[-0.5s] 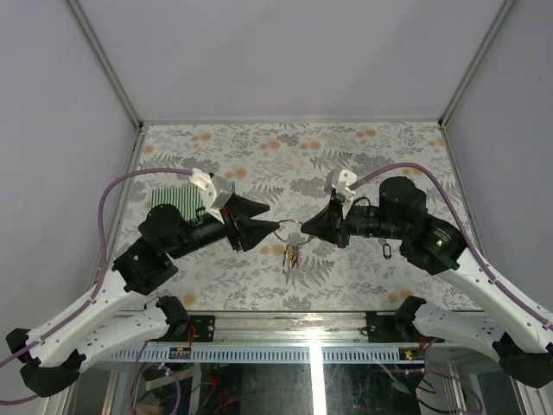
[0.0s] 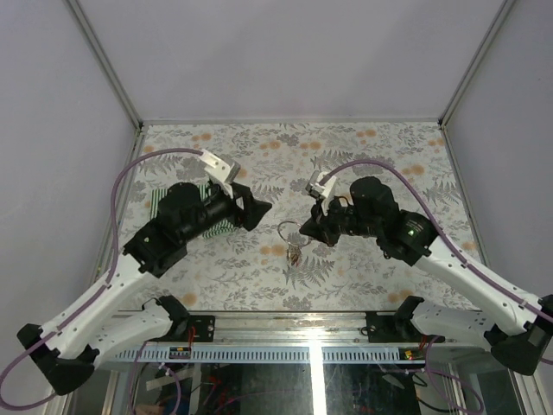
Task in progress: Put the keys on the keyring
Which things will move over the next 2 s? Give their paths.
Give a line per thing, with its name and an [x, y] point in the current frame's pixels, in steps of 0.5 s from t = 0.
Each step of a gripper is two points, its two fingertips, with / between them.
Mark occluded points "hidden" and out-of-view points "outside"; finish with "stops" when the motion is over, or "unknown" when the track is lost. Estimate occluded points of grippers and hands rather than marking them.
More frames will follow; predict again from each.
large keyring with keys: [294, 243] [279, 250] [262, 246] [269, 236] [269, 236]
robot's left gripper: [252, 190]/[271, 203] [213, 181]/[242, 185] [204, 190]/[233, 192] [203, 198]/[233, 199] [195, 202]/[226, 199]
robot's right gripper: [301, 229]/[301, 229] [283, 239]/[283, 239] [272, 220]/[272, 220] [290, 200]/[308, 194] [330, 195]/[360, 186]

